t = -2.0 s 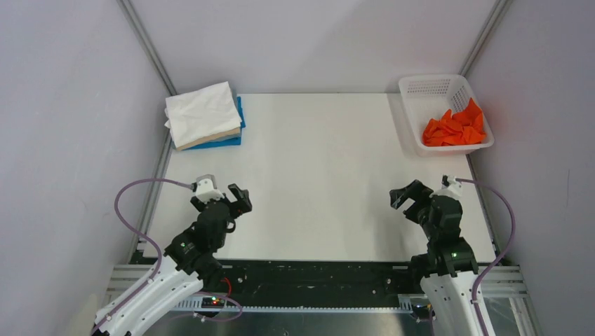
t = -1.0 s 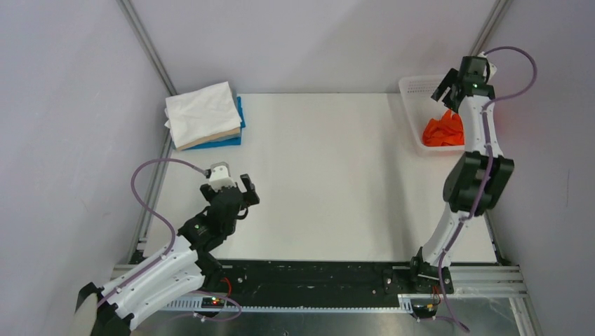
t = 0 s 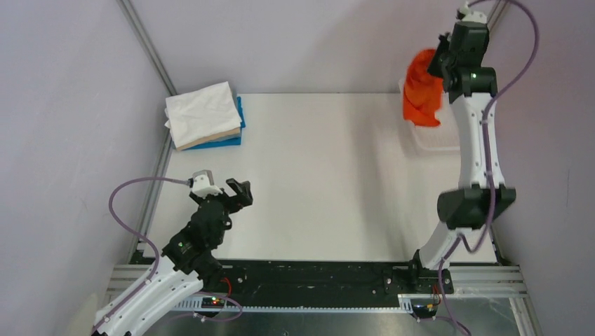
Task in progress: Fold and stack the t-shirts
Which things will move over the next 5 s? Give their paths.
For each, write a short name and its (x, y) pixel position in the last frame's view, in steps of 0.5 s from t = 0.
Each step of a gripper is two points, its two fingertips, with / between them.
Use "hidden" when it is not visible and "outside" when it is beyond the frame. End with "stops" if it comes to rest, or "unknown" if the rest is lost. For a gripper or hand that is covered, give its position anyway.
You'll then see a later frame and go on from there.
orange t-shirt: (424, 87) (328, 113) (329, 189) (329, 189) (332, 186) (332, 184) (334, 183) (337, 178) (324, 166) (316, 185) (322, 197)
robot's left gripper: (223, 189)/(247, 182) (227, 192)/(250, 185) (235, 198)/(258, 192) (242, 204)/(265, 199) (249, 211)/(272, 206) (265, 215)/(287, 213) (296, 210)/(318, 214) (292, 200)/(292, 200) (227, 142)/(227, 142) (184, 129)/(184, 129) (253, 105)/(265, 105)
robot's right gripper: (435, 64)/(435, 64) (366, 77)/(367, 76) (347, 166)/(370, 169) (328, 169)/(354, 162) (324, 197)/(335, 192) (338, 191)/(338, 191) (358, 197)/(358, 197) (373, 183)/(373, 183) (406, 143)/(406, 143) (441, 142)/(441, 142) (383, 135)/(384, 135)

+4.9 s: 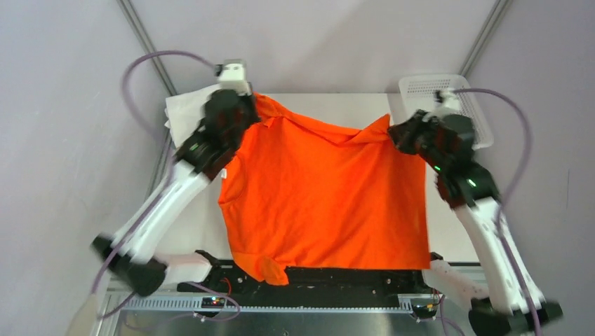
orange t-shirt: (324, 197) (312, 201) (312, 201) (314, 196) (317, 188) stops
robot's left gripper: (249, 98)/(255, 97) (254, 143)/(279, 143) (264, 164)/(289, 162) (265, 193)/(289, 190) (265, 194)/(288, 191) (265, 190)/(288, 187) (264, 142)/(286, 135) (275, 137)/(295, 129) (267, 102)/(283, 89) (256, 118)/(278, 108) (257, 180)/(279, 173)
robot's right gripper: (389, 129)/(389, 129) (362, 153)/(384, 163) (342, 157)/(365, 161) (330, 148)/(350, 156) (346, 97)/(361, 112) (349, 102)/(368, 114) (342, 172)/(364, 178) (343, 181)/(365, 187) (346, 181)/(368, 187) (360, 170)/(382, 178) (360, 167)/(382, 176)

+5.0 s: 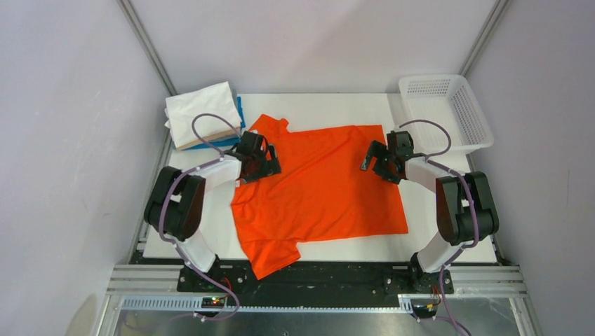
orange t-shirt: (315, 189) (315, 177) (316, 174) (318, 173) (318, 173) (318, 173) (318, 173) (318, 174) (319, 182) (320, 181) (322, 168)
robot's left gripper: (257, 179)/(280, 172) (266, 158)/(286, 149) (260, 150)/(284, 143) (246, 229)/(272, 225) (247, 245)/(264, 240) (257, 245)/(257, 245) (256, 244)/(256, 244) (257, 245)/(257, 245) (263, 255)/(263, 255) (274, 238)/(274, 238) (270, 183)/(270, 183)
robot's right gripper: (361, 168)/(382, 177) (367, 161)/(387, 173) (366, 154)/(389, 165) (385, 198)/(408, 211) (386, 204)/(410, 217) (387, 206)/(411, 219) (391, 220)/(407, 230) (397, 225)/(401, 229) (396, 232)/(396, 232) (395, 229)/(395, 229) (393, 198)/(393, 199)

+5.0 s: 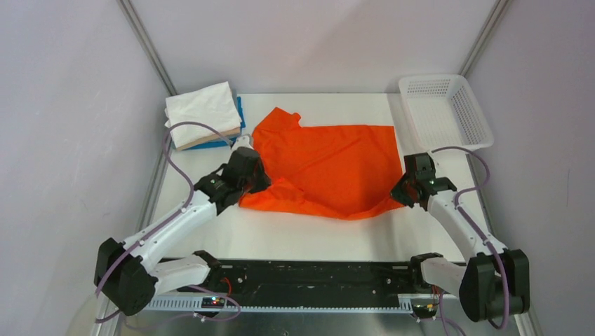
orange t-shirt: (323, 167) (321, 162) (320, 162) (320, 162) (320, 166) (320, 186) (324, 206) stops
robot's left gripper: (269, 179)/(269, 179) (264, 161)/(264, 161) (260, 157)/(268, 155) (252, 154)/(275, 146) (260, 181)/(283, 174) (258, 207)/(280, 199) (262, 229)/(281, 219) (252, 204)/(276, 195) (255, 145)/(280, 139) (269, 137)/(291, 133) (273, 145)/(289, 143)
robot's right gripper: (393, 196)/(393, 196) (393, 178)/(393, 178) (387, 168)/(395, 174) (370, 154)/(393, 166) (354, 174)/(376, 183) (357, 205)/(381, 214) (362, 224)/(386, 234) (376, 204)/(399, 217) (383, 174)/(404, 188) stops

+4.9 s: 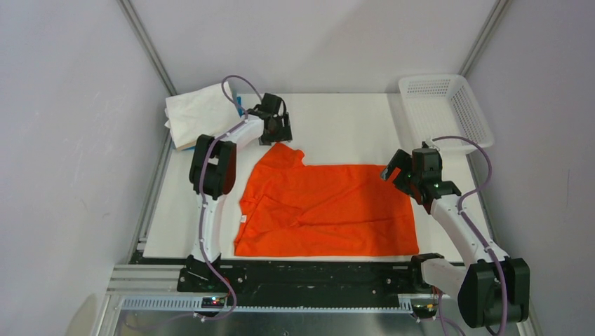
robot's left gripper: (272, 144)/(290, 141) (278, 149)/(283, 148) (276, 149)/(276, 149) (261, 146)/(261, 146) (261, 146)/(261, 146) (261, 144)/(261, 144) (259, 148)/(259, 148) (259, 172)/(259, 172) (254, 192)/(254, 192) (251, 201)/(251, 201) (250, 199)/(250, 199)
robot's right gripper: (382, 174)/(404, 187) (381, 175)/(403, 188) (391, 161)/(414, 174) (381, 149)/(403, 158) (379, 149)/(398, 156) (388, 155)/(392, 157) (387, 157)/(387, 157) (386, 163)/(386, 163) (393, 177)/(393, 177) (393, 178)/(393, 178) (391, 150)/(391, 150)

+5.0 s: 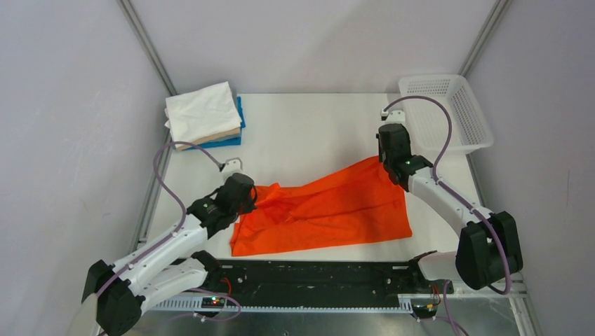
orange t-shirt: (325, 212) (323, 216) (322, 218) (322, 218) (322, 217) (328, 195) (324, 188) (322, 184) stops
robot's left gripper: (250, 199)/(250, 199) (252, 201)/(252, 201) (250, 222)/(264, 220) (253, 205)/(277, 200) (265, 219)/(288, 212) (282, 169)/(301, 158) (330, 127)/(342, 112) (325, 121)/(336, 106) (318, 113)/(336, 101) (285, 216)/(309, 218) (290, 245)/(308, 248)
robot's right gripper: (391, 149)/(391, 149) (392, 168)/(392, 168) (390, 185)/(408, 188) (373, 174)/(398, 183) (349, 194)/(371, 201) (344, 202)/(366, 210) (306, 218)/(324, 222) (312, 240)/(333, 240) (333, 233)/(355, 231) (344, 240)/(365, 240) (337, 247)/(355, 247)

